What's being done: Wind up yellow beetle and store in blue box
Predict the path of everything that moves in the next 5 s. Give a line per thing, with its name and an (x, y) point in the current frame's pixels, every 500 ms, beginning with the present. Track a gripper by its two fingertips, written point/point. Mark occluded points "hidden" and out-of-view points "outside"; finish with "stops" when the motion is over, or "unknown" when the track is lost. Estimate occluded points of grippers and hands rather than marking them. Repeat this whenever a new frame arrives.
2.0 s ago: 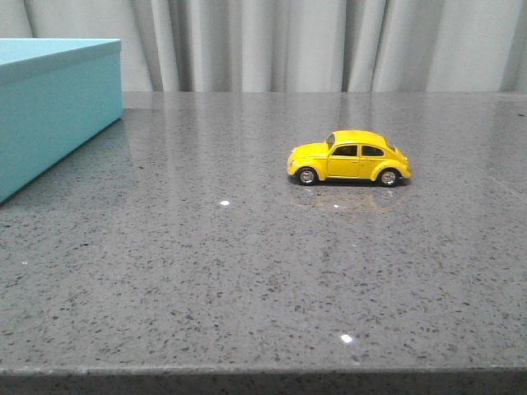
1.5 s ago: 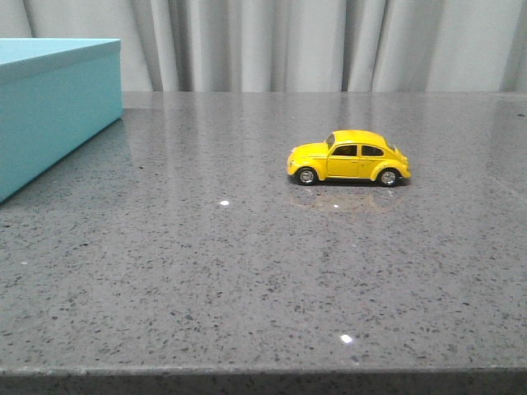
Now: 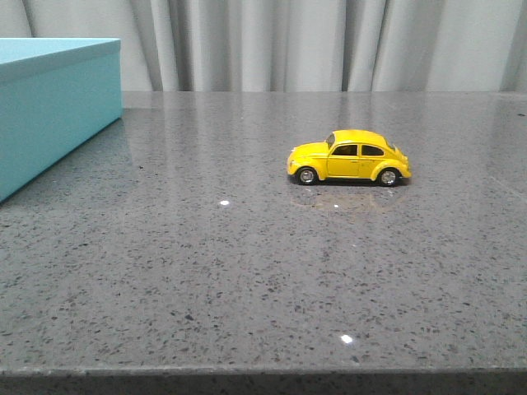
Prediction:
right gripper: outside outside outside outside outside (439, 44)/(512, 57) (382, 70)/(453, 77) (336, 102)/(410, 105) (323, 125)/(402, 129) (310, 148)/(394, 152) (322, 148)/(408, 154)

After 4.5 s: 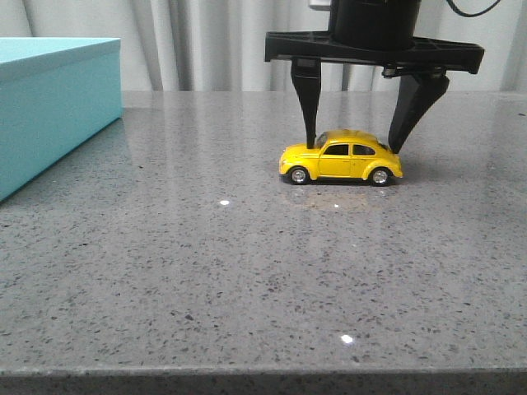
yellow toy beetle car: (341, 158) (353, 159) (396, 159) (436, 159) (352, 157) (152, 154) (111, 152) stops
left gripper: outside outside outside outside outside outside outside outside outside (105, 132)/(109, 95) (113, 153)/(116, 118)
right gripper: (310, 148)/(394, 152) (322, 148)/(408, 154) (364, 148)/(452, 153) (411, 143)/(500, 146) outside outside outside outside outside outside outside

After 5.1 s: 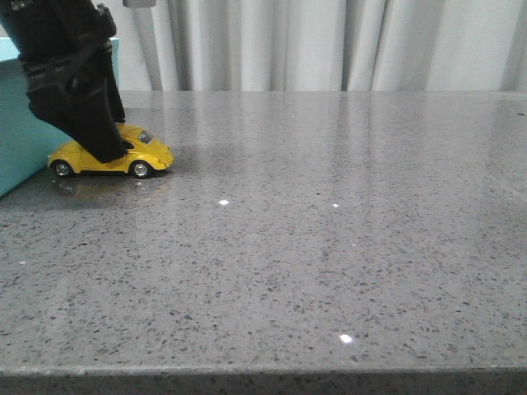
yellow toy beetle car: (111, 152) (113, 151) (155, 84) hidden hidden (2, 35) hidden hidden hidden hidden hidden
left gripper: (114, 158)/(118, 123) (118, 161)/(119, 144) (162, 89)/(161, 76) outside outside outside (0, 88)/(0, 92) (2, 111)/(0, 115) (8, 111)/(0, 115) outside outside

